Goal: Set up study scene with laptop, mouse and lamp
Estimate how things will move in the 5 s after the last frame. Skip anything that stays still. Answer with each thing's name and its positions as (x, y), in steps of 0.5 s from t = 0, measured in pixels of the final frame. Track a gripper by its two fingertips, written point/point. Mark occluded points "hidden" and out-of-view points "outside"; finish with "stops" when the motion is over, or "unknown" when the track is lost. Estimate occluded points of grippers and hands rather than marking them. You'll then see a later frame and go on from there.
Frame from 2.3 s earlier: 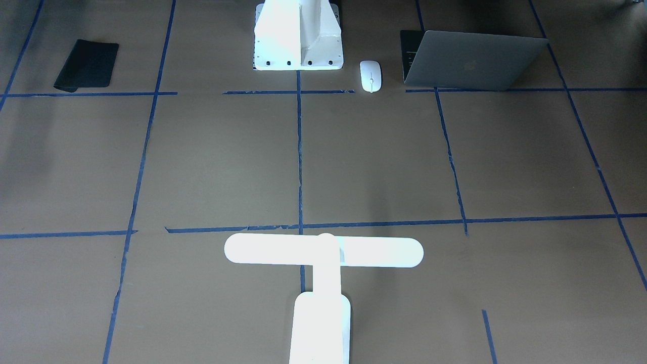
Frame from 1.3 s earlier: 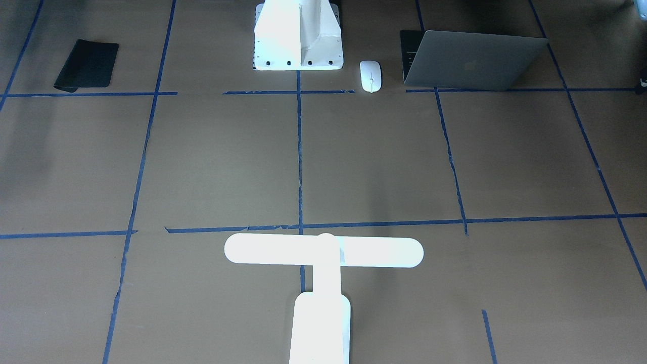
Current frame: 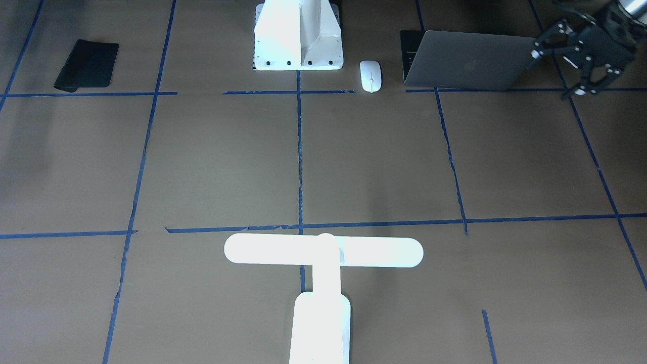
gray laptop: (468, 60) (468, 60) (468, 60) (468, 60) (468, 60) (468, 61) (469, 65) (470, 69) (460, 87) (430, 126) (400, 166)
robot's left gripper: (559, 97)/(526, 69) (503, 70)/(483, 36) (499, 55)/(491, 22) (501, 52)/(496, 21) (494, 55)/(491, 26) (489, 57)/(487, 34) (480, 50)/(480, 47) (477, 52)/(477, 50) (490, 67)/(490, 65) (472, 102)/(471, 100) (422, 151)/(422, 149)

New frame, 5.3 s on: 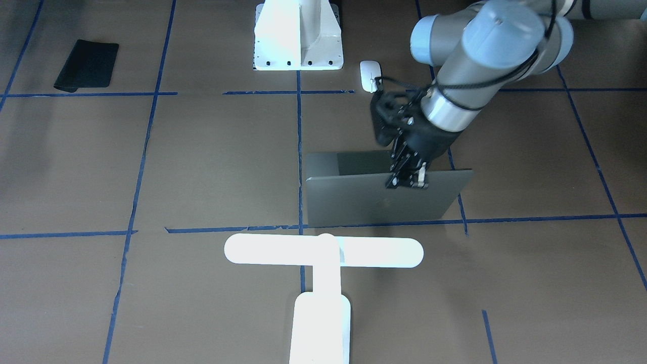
gray laptop: (382, 190) (373, 199) (365, 208) (359, 213) stops
robot's left gripper: (391, 185)/(390, 183) (367, 229)/(366, 226) (372, 243)/(369, 224) (397, 238)/(389, 208) (452, 194)/(436, 160) (507, 158)/(483, 126) (572, 142)/(537, 116) (596, 114)/(553, 105) (592, 108)/(552, 104) (594, 112)/(555, 107) (594, 114)/(555, 109)
robot's right gripper: outside outside outside outside outside outside outside (8, 110)/outside (54, 98)/(22, 102) (67, 73)/(37, 77) (67, 74)/(36, 76)

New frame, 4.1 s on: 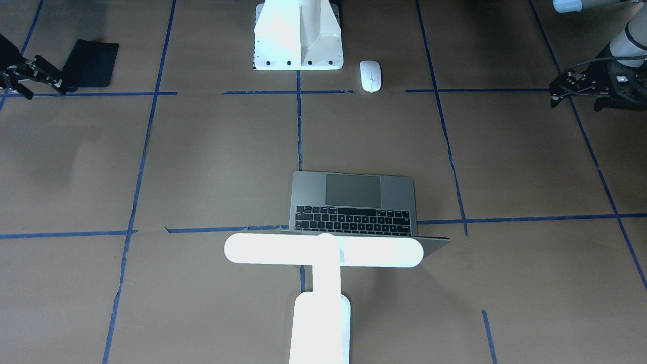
black mouse pad: (87, 65) (87, 65) (87, 65) (89, 65) (91, 65) (95, 65) (114, 79) (159, 123) (205, 167) (237, 202) (247, 222)
robot's right gripper: (63, 92)/(31, 96) (65, 70)/(35, 73) (70, 75)/(39, 77) (73, 75)/(43, 77) (72, 76)/(61, 77) (72, 77)/(71, 77) (91, 88)/(91, 88) (123, 123)/(122, 123) (175, 170)/(175, 170) (216, 226)/(215, 226) (228, 245)/(225, 243)

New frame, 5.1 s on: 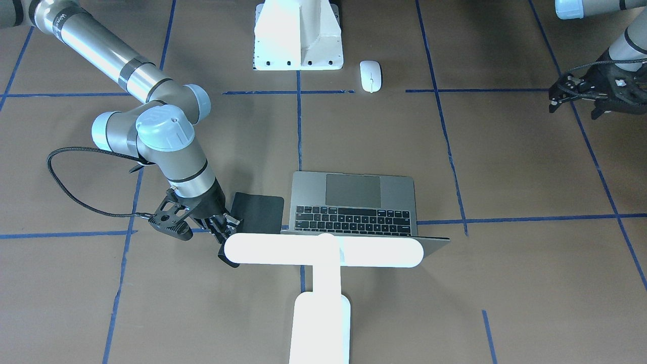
white computer mouse: (371, 76) (371, 76) (371, 76) (371, 76) (371, 76) (371, 76) (371, 76) (368, 76) (365, 77) (361, 78) (323, 106)
robot's left gripper: (590, 116)/(551, 110) (565, 128)/(525, 116) (489, 127)/(453, 116) (431, 110)/(398, 104) (399, 82)/(368, 80) (390, 72)/(360, 70) (387, 71)/(358, 69) (380, 73)/(354, 71) (375, 74)/(356, 72) (369, 75)/(349, 72) (335, 99)/(313, 95)
robot's right gripper: (233, 244)/(224, 240) (223, 219)/(188, 214) (162, 190)/(117, 191) (31, 162)/outside outside outside outside outside outside outside outside

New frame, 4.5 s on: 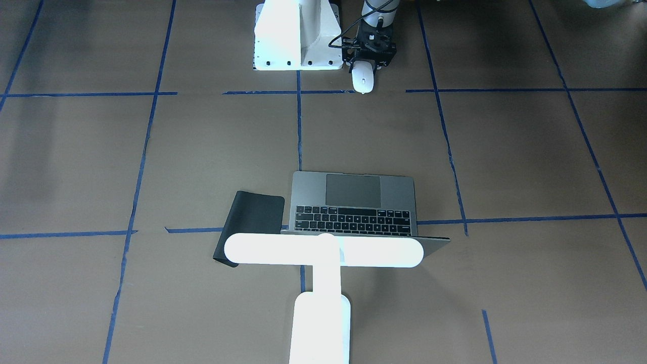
white computer mouse: (363, 77) (325, 104) (287, 132) (257, 161) (245, 196) (237, 217) stops
robot's left gripper: (370, 75)/(350, 72) (337, 97)/(316, 93) (300, 124)/(277, 120) (262, 162)/(237, 160) (247, 197)/(222, 196) (251, 210)/(224, 209) (250, 207)/(213, 205) (244, 194)/(205, 190) (299, 165)/(261, 159) (384, 128)/(347, 118) (478, 118)/(440, 109)

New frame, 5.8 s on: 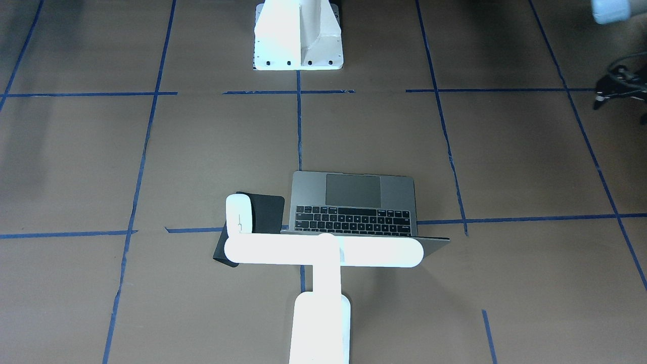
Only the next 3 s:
robot's left gripper: (637, 120)/(595, 107) outside/(635, 103) outside/(644, 99) outside/(646, 91) stops

